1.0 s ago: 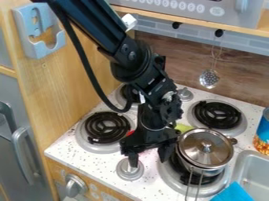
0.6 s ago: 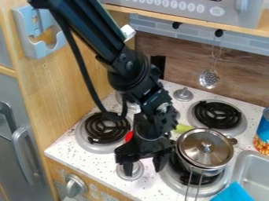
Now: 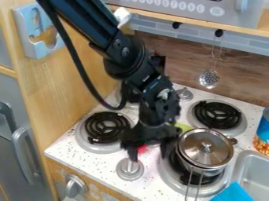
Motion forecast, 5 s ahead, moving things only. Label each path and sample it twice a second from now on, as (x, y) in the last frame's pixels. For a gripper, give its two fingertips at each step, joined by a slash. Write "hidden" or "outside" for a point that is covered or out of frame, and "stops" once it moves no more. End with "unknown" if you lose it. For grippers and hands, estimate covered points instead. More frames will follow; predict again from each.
red toy tomato: (137, 141) (137, 141) (137, 141) (138, 141) (138, 140) (138, 140) (136, 142) (140, 131) (148, 110) (134, 102) (127, 102)
black robot gripper: (134, 161)/(164, 158) (131, 147)/(160, 144) (126, 144)/(153, 140) (129, 149)/(154, 144) (129, 147)/(153, 141) (129, 146)/(152, 138) (126, 147)/(147, 139) (130, 136)/(150, 127) (138, 115)/(158, 107) (125, 107)/(145, 98) (118, 107)/(137, 98)

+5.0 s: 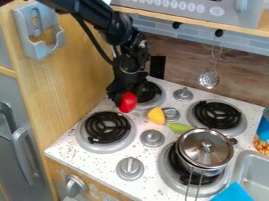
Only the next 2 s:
red toy tomato: (127, 102) (124, 103) (120, 103) (115, 102) (109, 100)
black robot gripper: (118, 107)/(137, 98) (115, 108)/(134, 99) (112, 109)/(130, 100) (109, 110)/(127, 101) (106, 112)/(124, 102)

